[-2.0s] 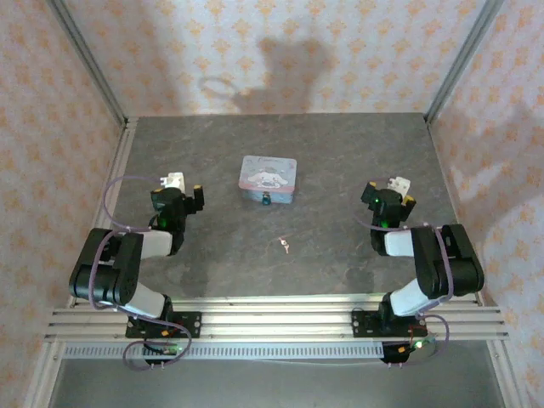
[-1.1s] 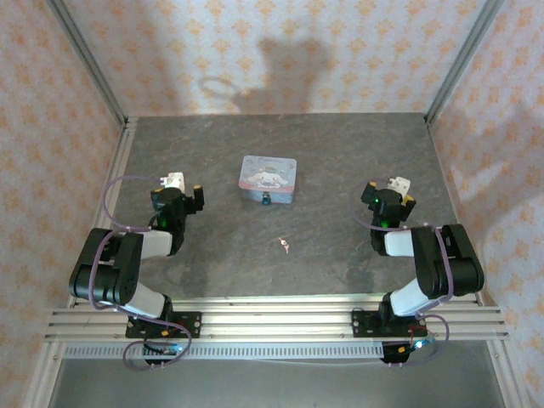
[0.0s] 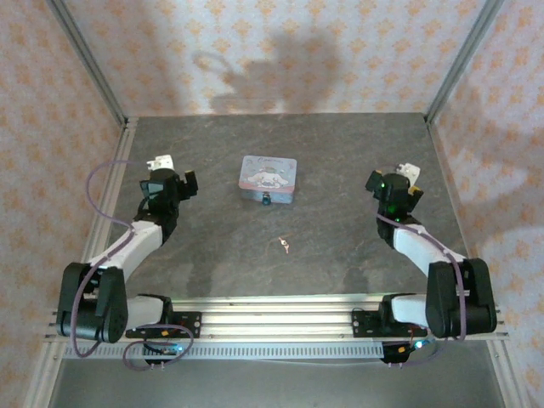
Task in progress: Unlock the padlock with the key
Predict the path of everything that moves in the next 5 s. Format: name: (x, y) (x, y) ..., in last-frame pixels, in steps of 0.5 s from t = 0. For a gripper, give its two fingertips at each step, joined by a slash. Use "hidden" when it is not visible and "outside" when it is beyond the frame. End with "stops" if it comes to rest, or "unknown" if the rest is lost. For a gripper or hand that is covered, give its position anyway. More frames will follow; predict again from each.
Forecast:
robot's left gripper: (154, 179)/(186, 173) (180, 200)/(202, 195) (215, 227)/(234, 222) (215, 229)/(235, 224) (217, 229)/(236, 224) (217, 229)/(237, 225) (215, 226)/(237, 221) (213, 225)/(234, 220) (213, 224)/(233, 217) (224, 229)/(235, 221) (249, 228)/(255, 218)
robot's right gripper: (381, 174)/(410, 187) (354, 190)/(373, 197) (292, 227)/(305, 226) (281, 237)/(289, 234) (282, 243)/(290, 238) (283, 243)/(289, 239) (286, 241)/(287, 241) (288, 246)/(288, 246) (283, 241)/(283, 241) (280, 237)/(280, 237) (279, 236)/(279, 236)

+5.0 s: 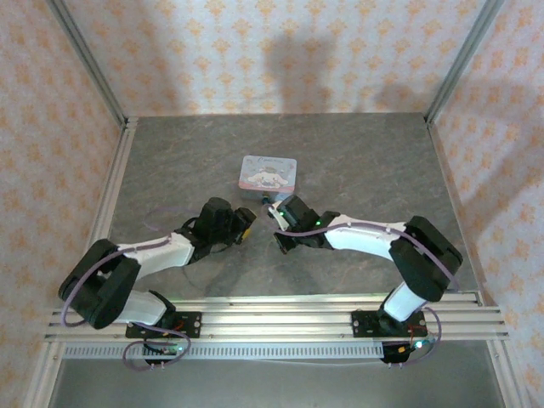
small silver keys on ring: hidden hidden hidden hidden (285, 199) (273, 196) (269, 197) (269, 196) (267, 195) (264, 193) (265, 182)
robot's left gripper: (249, 227)/(255, 218) (267, 227)/(270, 219) (276, 223)/(276, 223) (276, 210)/(276, 210) (272, 174)/(272, 174) (280, 177)/(280, 177) (281, 178)/(281, 179) (277, 178)/(277, 178) (279, 178)/(279, 178) (278, 177)/(279, 178) (257, 170)/(262, 173)
robot's right gripper: (279, 236)/(279, 236) (279, 234)/(279, 234) (278, 231)/(278, 230) (274, 226)/(286, 220) (287, 194)/(299, 191) (277, 191)/(283, 189) (271, 191)/(274, 189) (274, 190)/(277, 188) (268, 192)/(272, 190) (267, 191)/(267, 191) (271, 179)/(272, 179)

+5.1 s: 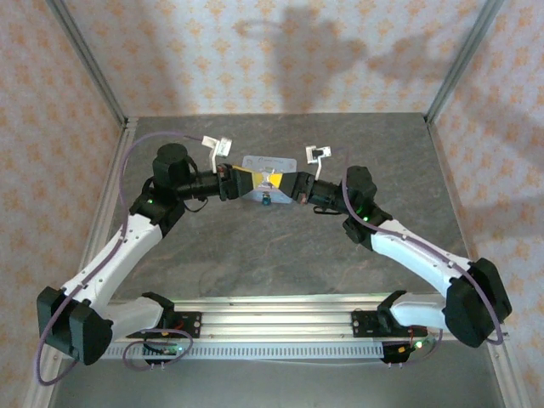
robot's left gripper: (257, 174)/(262, 177) (263, 182)/(268, 191) (260, 178)/(265, 185) (256, 175)/(259, 177) (258, 170)/(260, 172) (260, 173)/(261, 174) (261, 174)/(261, 174) (261, 176)/(261, 176) (260, 178)/(260, 178) (263, 183)/(263, 183) (263, 184)/(263, 184)

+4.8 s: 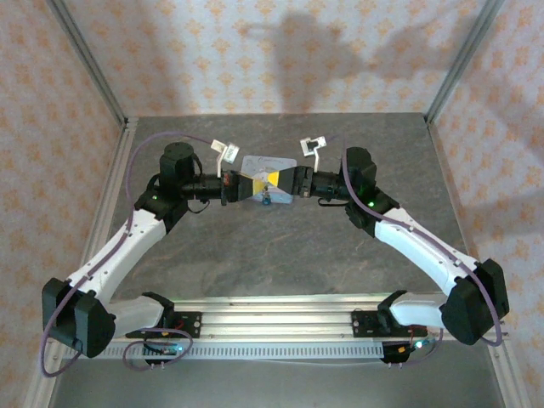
small silver keys on ring: (265, 188) (265, 187) (265, 187) (267, 182) (263, 178) stops
robot's left gripper: (263, 185)/(263, 185) (263, 183)/(263, 183) (263, 184)/(263, 184) (243, 175)/(253, 178) (256, 179)/(260, 179) (257, 176)/(259, 176) stops
robot's right gripper: (269, 178)/(272, 177) (267, 181)/(268, 181) (268, 182)/(268, 182) (271, 175)/(271, 175) (267, 170)/(267, 170) stops

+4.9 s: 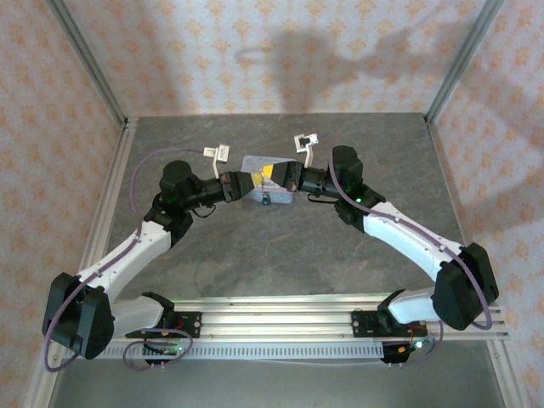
small silver keys on ring: (263, 179) (262, 179) (262, 179) (262, 180) (261, 180) (261, 179) (261, 179) (261, 178) (251, 181) (230, 191) (213, 198)
robot's left gripper: (261, 178)/(262, 178) (260, 177)/(262, 177) (259, 176)/(260, 176) (259, 177)/(259, 177) (259, 177)/(260, 177) (259, 177)/(260, 177) (259, 177)/(260, 177) (259, 176)/(259, 176) (246, 182)/(247, 182) (222, 185)/(222, 185) (210, 198)/(210, 198)
robot's right gripper: (264, 170)/(264, 170) (264, 172)/(264, 172) (264, 171)/(264, 171) (265, 172)/(266, 172) (265, 171)/(266, 171) (265, 171)/(265, 171) (264, 171)/(264, 171) (263, 171)/(263, 171) (264, 174)/(272, 175) (252, 194)/(269, 194) (260, 208)/(275, 207)

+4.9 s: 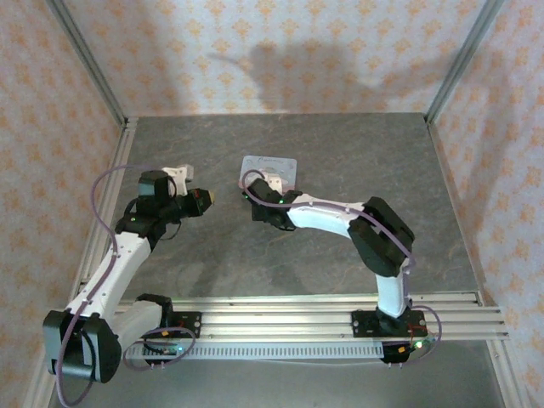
small silver keys on ring: (213, 198) (214, 199) (215, 200) (217, 202) (221, 203) (229, 216) (241, 223) (250, 217) (254, 212) stops
robot's left gripper: (211, 196)/(211, 196) (210, 200)/(210, 200) (212, 201)/(212, 201) (212, 202)/(212, 202) (213, 204)/(213, 204) (224, 215)/(224, 215) (239, 225)/(239, 225) (247, 217)/(248, 217) (250, 212)/(250, 212) (252, 210)/(252, 210) (253, 209)/(253, 209)
robot's right gripper: (259, 209)/(276, 208) (261, 206)/(275, 207) (263, 200)/(275, 202) (259, 198)/(272, 199) (264, 196)/(269, 196) (260, 200)/(264, 200) (259, 207)/(263, 207) (259, 206)/(263, 206) stops

